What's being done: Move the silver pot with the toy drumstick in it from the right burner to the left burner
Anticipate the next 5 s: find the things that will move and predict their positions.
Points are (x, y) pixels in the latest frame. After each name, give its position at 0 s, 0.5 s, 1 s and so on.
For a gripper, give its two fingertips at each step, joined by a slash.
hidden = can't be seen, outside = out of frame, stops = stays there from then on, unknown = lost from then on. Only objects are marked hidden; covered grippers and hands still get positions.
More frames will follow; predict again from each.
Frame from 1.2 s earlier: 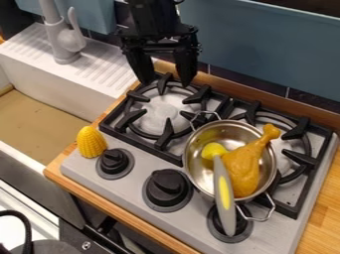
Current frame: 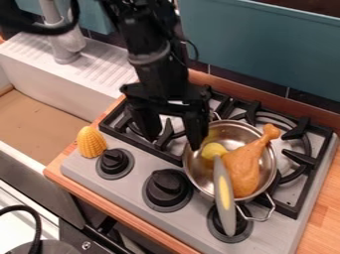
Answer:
silver pot: (229, 162) (229, 162) (229, 162) (229, 162) (229, 162) (221, 160) (212, 141) (196, 118) (183, 107) (171, 98) (162, 94)
toy drumstick: (246, 163) (246, 163) (246, 163) (247, 164) (248, 164) (240, 165) (230, 142) (212, 114) (199, 101) (186, 92) (176, 86)
yellow and gray toy knife: (222, 187) (222, 187) (222, 186) (223, 186) (223, 185) (209, 184) (206, 161) (195, 134) (182, 120) (171, 108) (161, 102)
black robot gripper: (152, 141)/(196, 149) (152, 153)/(196, 163) (154, 160)/(198, 170) (160, 165)/(196, 173) (171, 171)/(193, 176) (173, 167)/(184, 170) (168, 155)/(178, 154) (155, 136)/(166, 133) (144, 124)/(155, 121) (134, 114)/(145, 111) (124, 110)/(136, 106)

